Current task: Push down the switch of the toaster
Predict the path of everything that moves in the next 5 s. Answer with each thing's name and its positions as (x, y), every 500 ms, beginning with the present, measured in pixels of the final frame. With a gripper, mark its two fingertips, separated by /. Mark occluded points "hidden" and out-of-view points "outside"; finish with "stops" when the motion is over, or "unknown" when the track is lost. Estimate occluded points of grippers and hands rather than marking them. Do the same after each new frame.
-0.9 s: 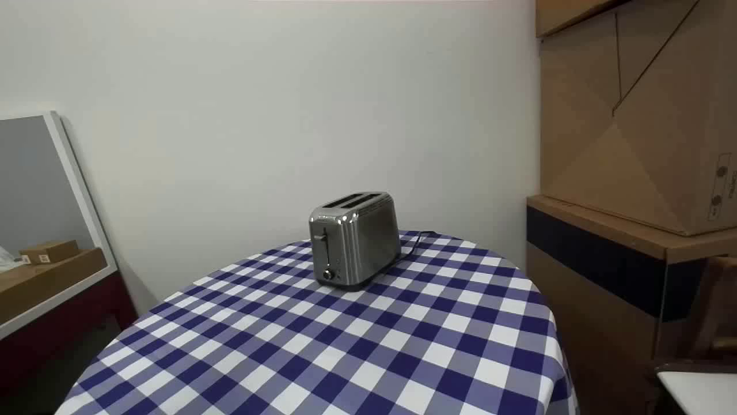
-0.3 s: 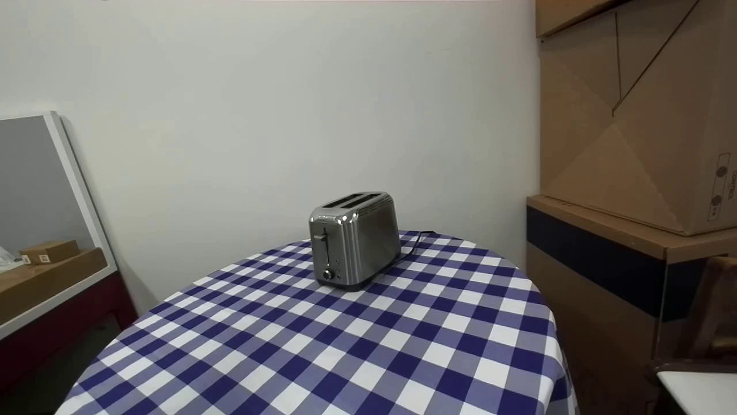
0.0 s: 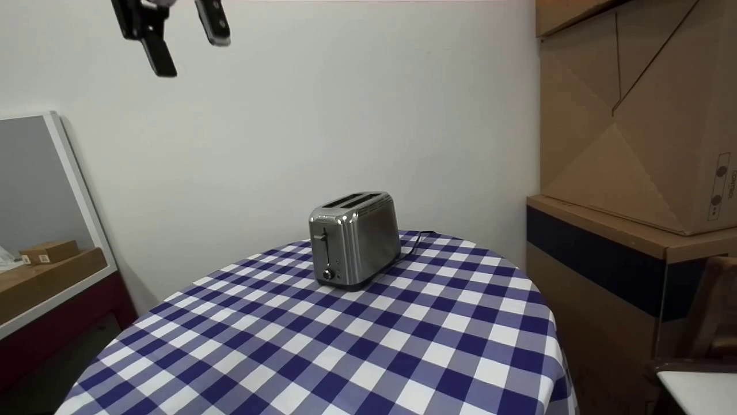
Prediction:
toaster lever switch: (319, 237) (319, 237) (319, 237) (319, 237) (319, 237) (319, 237) (319, 237) (320, 243) (325, 262) stops
gripper: (223, 48)/(175, 78) (238, 142)/(208, 150) (261, 174)/(257, 175) (291, 202)/(290, 202) (308, 216)/(307, 216) (309, 224)/(309, 224) (316, 234)/(316, 234) (318, 239)/(317, 239) (322, 261)/(321, 261) (321, 261)/(321, 261) (298, 251)/(298, 251)

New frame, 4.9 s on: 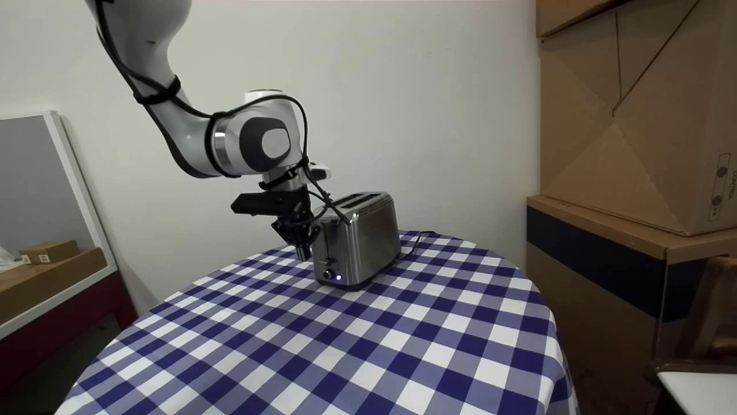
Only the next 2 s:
gripper: (306, 260)/(306, 260) (278, 218)/(277, 218) (261, 193)/(254, 192) (254, 177)/(227, 177) (253, 164)/(219, 165)

